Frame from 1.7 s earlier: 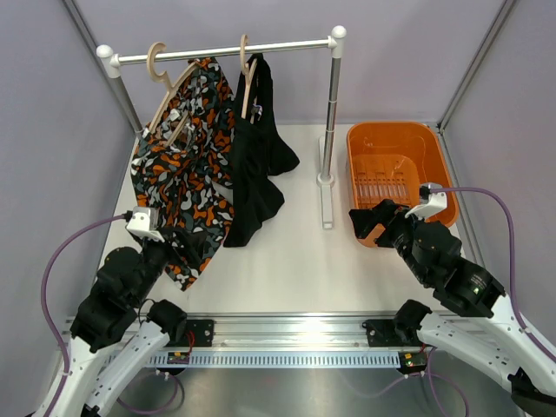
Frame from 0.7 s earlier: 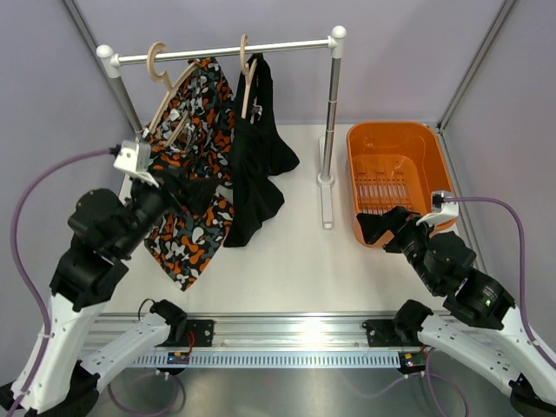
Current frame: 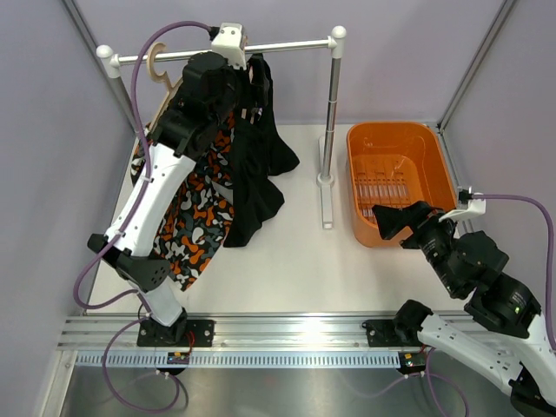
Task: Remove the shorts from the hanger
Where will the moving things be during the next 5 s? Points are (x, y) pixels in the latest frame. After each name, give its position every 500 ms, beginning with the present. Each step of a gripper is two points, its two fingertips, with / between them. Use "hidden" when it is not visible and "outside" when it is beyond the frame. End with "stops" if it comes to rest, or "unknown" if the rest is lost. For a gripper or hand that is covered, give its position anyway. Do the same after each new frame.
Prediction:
black shorts: (257, 161) (257, 161) (256, 160) (251, 157) (246, 170) (245, 210) (246, 241) (246, 241) (247, 240) (247, 247) (250, 261)
beige clothes hanger: (248, 104) (248, 104) (246, 103) (241, 99) (241, 123) (247, 175) (251, 210) (249, 211) (246, 211) (248, 207) (245, 187)
robot's left gripper: (239, 79)/(266, 82) (237, 79)/(259, 82) (247, 87)/(250, 87) (245, 86)/(246, 87) (234, 88)/(235, 88) (263, 180)/(263, 180) (256, 197)/(257, 197) (255, 198)/(255, 198) (251, 202)/(251, 203) (242, 205)/(242, 206) (253, 178)/(254, 178)
robot's right gripper: (375, 205)/(402, 209) (379, 206)/(407, 210) (383, 204)/(411, 208) (386, 202)/(415, 205) (377, 200)/(408, 202) (322, 192)/(350, 189) (295, 186)/(323, 181) (300, 176)/(302, 176) (328, 150)/(328, 150) (325, 170)/(325, 170) (276, 207)/(276, 207)

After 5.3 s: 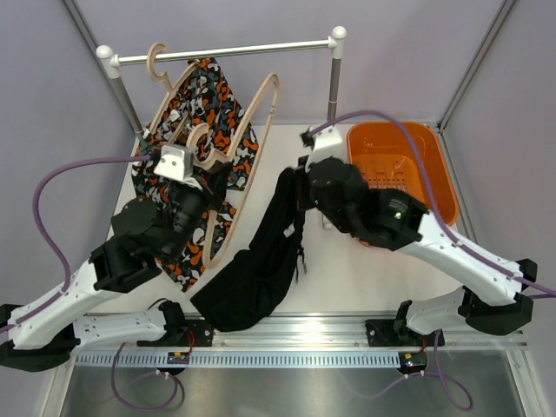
black shorts: (257, 261) (420, 146) (442, 136) (385, 158) (389, 191) stops
beige clothes hanger: (235, 167) (212, 183) (211, 194) (218, 189) (236, 159) (247, 115) (254, 105) (256, 106) (263, 108) stops
robot's left gripper: (228, 163)/(229, 163) (196, 178)/(196, 178) (208, 186)/(209, 186) (212, 189)/(213, 189) (235, 139)/(235, 139) (256, 87)/(257, 87) (260, 81)/(261, 81) (251, 90)/(264, 93) (195, 79)/(220, 82) (168, 111)/(195, 109) (158, 107)/(184, 104)
robot's right gripper: (296, 178)/(296, 178) (518, 31)/(518, 31) (449, 24)/(449, 24) (425, 87)/(427, 88) (390, 152)/(417, 166) (391, 158)/(418, 169) (393, 161)/(419, 171) (390, 166)/(417, 176) (393, 170)/(420, 180) stops

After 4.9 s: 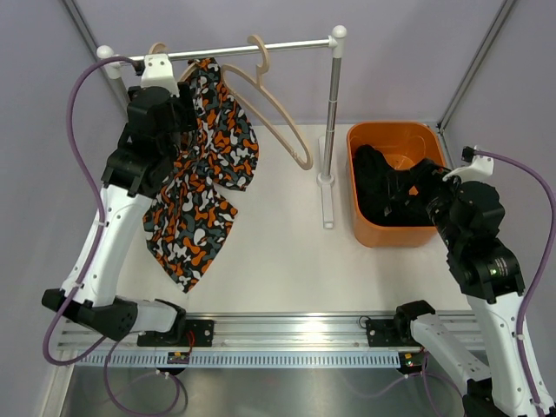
orange camouflage shorts: (192, 172) (192, 172) (196, 170) (204, 165) (204, 165) (201, 170) (201, 173) (201, 171) (206, 152) (199, 144) (198, 172)
beige clothes hanger: (167, 113) (167, 113) (169, 111) (173, 109) (176, 109) (173, 111) (173, 110) (172, 109) (171, 101) (169, 93) (168, 111)
robot's left gripper: (157, 109)/(184, 106) (159, 90)/(184, 88) (167, 90)/(183, 88) (170, 88)/(183, 87) (163, 91)/(183, 89) (148, 90)/(176, 87) (159, 84)/(174, 82) (163, 85)/(177, 83) (172, 93)/(174, 92) (166, 83)/(167, 83) (164, 100)/(165, 100)

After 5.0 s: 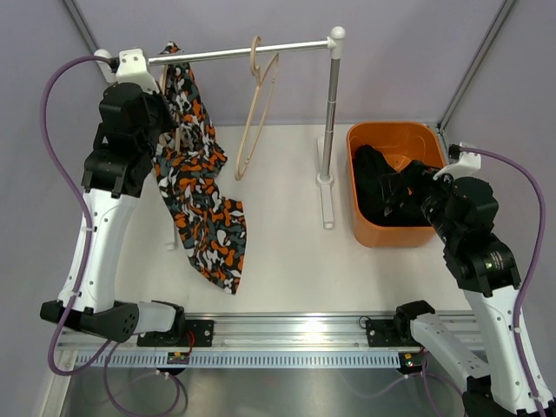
orange camouflage shorts: (198, 174) (201, 236) (219, 260) (245, 268) (250, 271) (256, 281) (251, 291) (280, 270) (404, 176) (423, 147) (423, 128)
beige clothes hanger: (168, 113) (187, 179) (229, 245) (264, 244) (270, 239) (267, 237) (259, 221) (241, 183) (218, 195) (211, 214) (217, 224)
robot's left gripper: (165, 103)/(165, 103) (190, 168)/(191, 168) (247, 245)/(248, 246) (275, 235)/(275, 235) (272, 239)/(272, 240) (256, 244)/(256, 244) (261, 228)/(261, 228) (215, 176)/(216, 177) (197, 186)/(197, 187) (208, 211)/(209, 211) (222, 223)/(222, 224)
robot's right gripper: (382, 177)/(410, 182) (369, 183)/(393, 185) (314, 215)/(338, 209) (298, 225)/(322, 219) (327, 194)/(327, 194) (347, 178)/(347, 178) (316, 214)/(316, 214) (330, 187)/(330, 187) (521, 43)/(521, 43) outside outside

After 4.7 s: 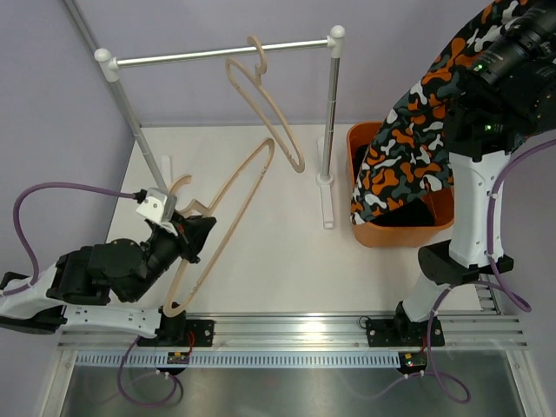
orange camouflage shorts: (430, 117) (417, 137) (404, 158) (399, 168) (396, 175) stops
beige clothes hanger: (215, 222) (219, 225) (216, 225) (188, 197) (175, 171) (191, 142) (205, 107) (206, 105) (206, 112) (206, 114) (212, 112)
robot's left gripper: (214, 218)/(214, 218) (223, 224)/(223, 224) (215, 221)/(216, 222) (166, 189)/(167, 189) (179, 162)/(179, 162) (197, 127)/(198, 127) (206, 94)/(206, 94) (209, 94)/(210, 94) (200, 101)/(212, 100) (171, 96)/(201, 95) (173, 159)/(202, 165)
robot's right gripper: outside outside (419, 106)/(419, 106) (391, 189)/(402, 200) (408, 156)/(429, 178) (423, 155)/(447, 173) (414, 162)/(440, 176) (409, 161)/(437, 172) (410, 163)/(437, 174) (409, 167)/(437, 177) (395, 183)/(424, 188)

